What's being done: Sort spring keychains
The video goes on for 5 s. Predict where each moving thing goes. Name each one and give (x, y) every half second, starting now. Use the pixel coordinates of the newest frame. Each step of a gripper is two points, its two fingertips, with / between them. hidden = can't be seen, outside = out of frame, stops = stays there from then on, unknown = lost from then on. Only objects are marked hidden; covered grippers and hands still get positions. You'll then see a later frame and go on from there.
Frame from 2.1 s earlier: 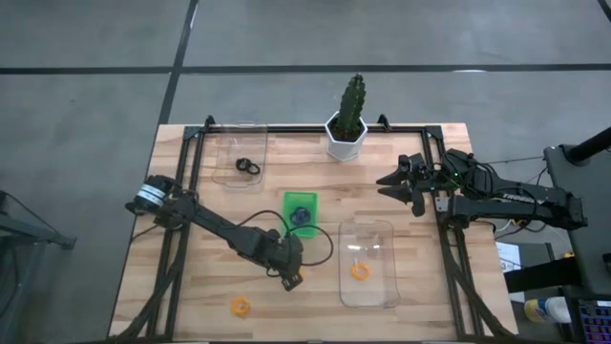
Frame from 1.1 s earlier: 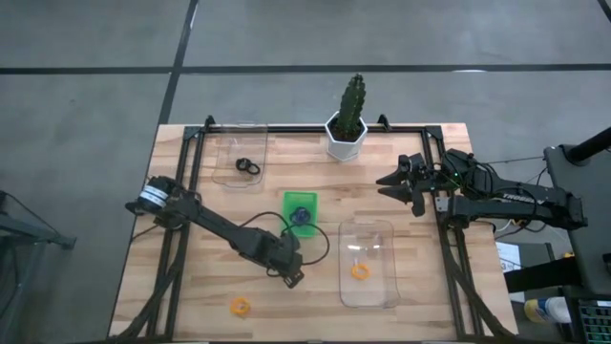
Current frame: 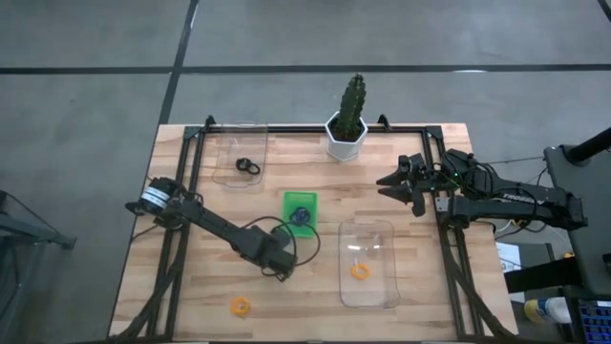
orange spring keychain: hidden hidden hidden (314, 273) (346, 243) (356, 203) (351, 177) (349, 173) stops
robot's left gripper: (275, 255)/(275, 255) (276, 254)/(276, 254) (279, 258)/(279, 258) (319, 270)/(319, 270) (344, 231)/(344, 231) (353, 191)/(353, 191) (347, 168)/(347, 168) (344, 164)/(344, 164) (345, 165)/(345, 165) (345, 165)/(346, 166) (343, 164)/(348, 170)
robot's right gripper: (378, 190)/(377, 184) (378, 193)/(377, 186) (378, 193)/(377, 187) (384, 206)/(380, 199) (389, 217)/(383, 211) (379, 201)/(376, 193) (368, 185)/(369, 178) (356, 177)/(358, 169) (350, 176)/(352, 169) stops

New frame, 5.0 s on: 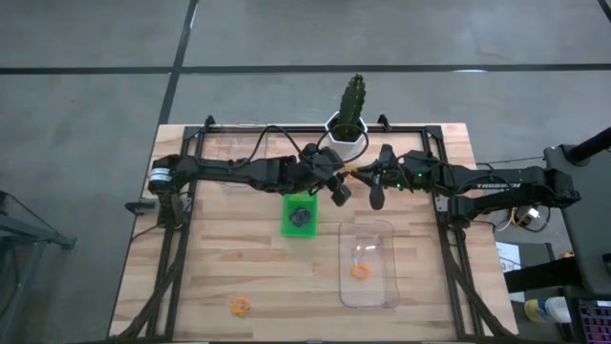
orange spring keychain: (349, 169) (373, 211) (384, 241) (369, 245) (363, 257) (359, 265) stops
robot's left gripper: (343, 164)/(348, 170) (314, 181)/(318, 189) (296, 210)/(298, 219) (269, 229)/(273, 237) (257, 249)/(262, 258) (243, 268)/(247, 277) (226, 278)/(231, 287) (228, 286)/(233, 294) (233, 298)/(237, 306) (234, 299)/(239, 306) (233, 304)/(238, 311)
robot's right gripper: (351, 172)/(351, 171) (368, 211)/(367, 210) (391, 242)/(391, 242) (367, 246)/(367, 245) (363, 254)/(363, 253) (359, 263)/(359, 261) (354, 269)/(354, 262) (357, 266)/(357, 259) (361, 264)/(360, 256) (372, 269)/(370, 261) (375, 270)/(373, 261)

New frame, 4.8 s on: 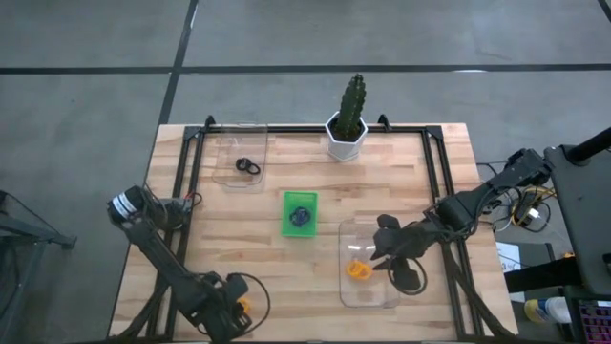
orange spring keychain: (240, 307) (240, 307) (240, 307) (240, 304) (240, 302) (258, 280) (284, 281) (322, 253) (327, 245) (333, 238) (337, 231)
robot's left gripper: (236, 304)/(241, 311) (230, 301)/(236, 307) (232, 299)/(238, 305) (234, 295)/(234, 295) (239, 293)/(240, 293) (254, 281)/(254, 281) (286, 275)/(286, 275) (316, 247)/(316, 247) (327, 236)/(327, 236) (331, 227)/(331, 227) (333, 224)/(333, 224)
robot's right gripper: (375, 269)/(373, 261) (375, 270)/(373, 262) (375, 270)/(373, 262) (372, 266)/(371, 259) (372, 265)/(371, 259) (375, 269)/(374, 263) (377, 273)/(375, 267) (378, 276)/(375, 264) (355, 259)/(354, 246) (349, 242)/(351, 229) (344, 232)/(348, 219)

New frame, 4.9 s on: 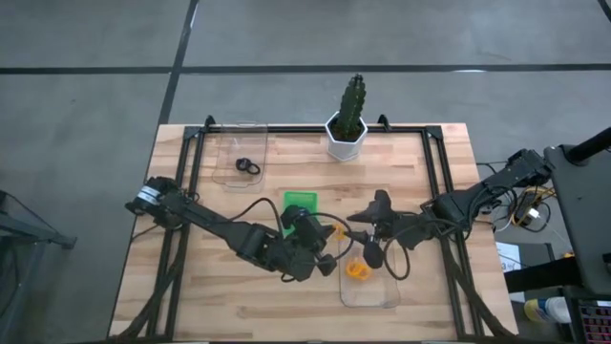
orange spring keychain: (337, 231) (336, 229) (337, 228) (338, 228) (338, 230) (339, 230) (353, 243) (397, 281) (406, 296) (373, 265) (371, 264)
robot's left gripper: (333, 224)/(333, 224) (331, 221)/(331, 221) (331, 221)/(331, 221) (333, 222)/(333, 222) (332, 225)/(333, 225) (329, 222)/(333, 228) (324, 220)/(332, 233) (307, 218)/(315, 231) (304, 220)/(311, 232) (296, 218)/(303, 231) (272, 213)/(276, 225)
robot's right gripper: (345, 233)/(348, 220) (344, 236)/(347, 223) (343, 230)/(346, 218) (341, 228)/(342, 224) (340, 228)/(340, 227) (341, 227)/(342, 227) (353, 230)/(353, 229) (390, 288)/(389, 287) (428, 304)/(426, 303) (376, 265)/(376, 264) (374, 259)/(374, 258)

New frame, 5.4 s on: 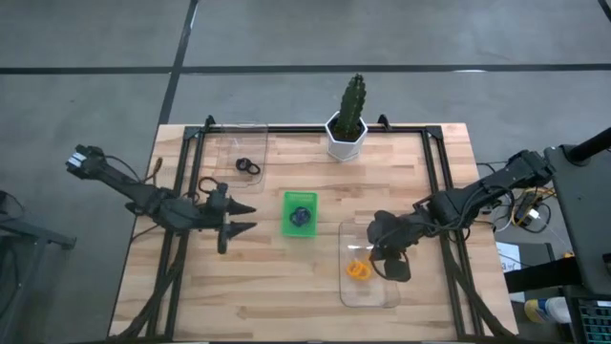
robot's left gripper: (254, 208)/(256, 221) (248, 219)/(246, 230) (248, 221)/(246, 231) (248, 222)/(246, 232) (245, 236)/(240, 248) (252, 222)/(249, 232) (251, 212)/(247, 222) (246, 209)/(242, 219) (247, 208)/(243, 219) (250, 211)/(247, 222) (250, 201)/(250, 212)
robot's right gripper: (371, 259)/(370, 258) (365, 255)/(365, 254) (365, 264)/(365, 263) (364, 266)/(364, 263) (363, 268)/(362, 259) (362, 237)/(363, 228) (378, 229)/(377, 220) (395, 220)/(393, 213) (401, 201)/(400, 194) (391, 209)/(390, 201) (398, 210)/(396, 203)

